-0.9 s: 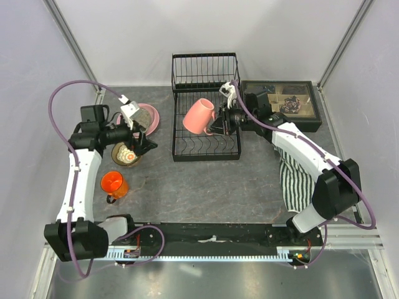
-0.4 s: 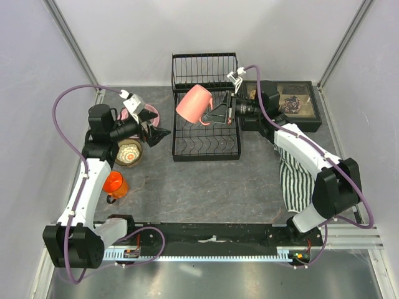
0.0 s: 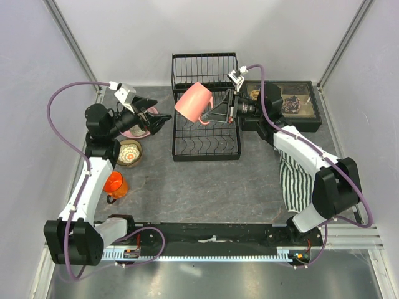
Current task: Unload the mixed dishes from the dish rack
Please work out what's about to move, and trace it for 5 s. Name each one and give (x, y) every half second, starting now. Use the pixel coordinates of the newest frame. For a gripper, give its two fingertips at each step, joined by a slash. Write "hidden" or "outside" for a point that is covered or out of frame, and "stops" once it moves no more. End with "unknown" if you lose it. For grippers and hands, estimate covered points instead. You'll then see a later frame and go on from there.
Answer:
pink mug: (194, 103) (193, 100) (193, 99) (192, 98) (192, 98) (187, 98) (174, 107) (155, 148) (142, 177) (140, 182) (138, 181)
robot's left gripper: (158, 101)/(171, 115) (168, 101)/(179, 114) (179, 97)/(187, 105) (186, 100)/(189, 104) (187, 99)/(187, 99) (180, 98)/(180, 98) (165, 103)/(165, 103) (143, 143)/(143, 143) (134, 172)/(134, 172) (133, 177)/(133, 177) (131, 177)/(131, 177)
robot's right gripper: (202, 117)/(202, 117) (201, 115)/(201, 115) (201, 115)/(201, 115) (196, 116)/(196, 116) (195, 117)/(195, 117) (195, 125)/(194, 124) (199, 131)/(203, 126) (204, 128)/(210, 122) stops

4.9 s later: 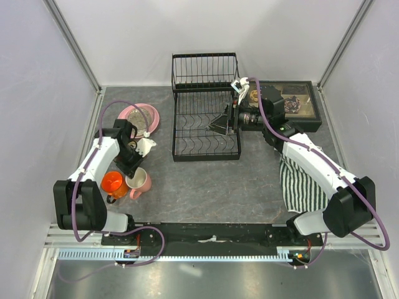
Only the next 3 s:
robot's left gripper: (132, 177)/(132, 177) (131, 177)/(131, 177) (128, 172)/(135, 179) (122, 141)/(138, 155) (125, 102)/(146, 110) (127, 79)/(148, 83) (127, 80)/(148, 83)
robot's right gripper: (206, 128)/(212, 122) (206, 126)/(214, 120) (207, 126)/(215, 120) (219, 117)/(234, 109) (253, 90)/(277, 86) (273, 75)/(301, 74) (275, 76)/(301, 76)

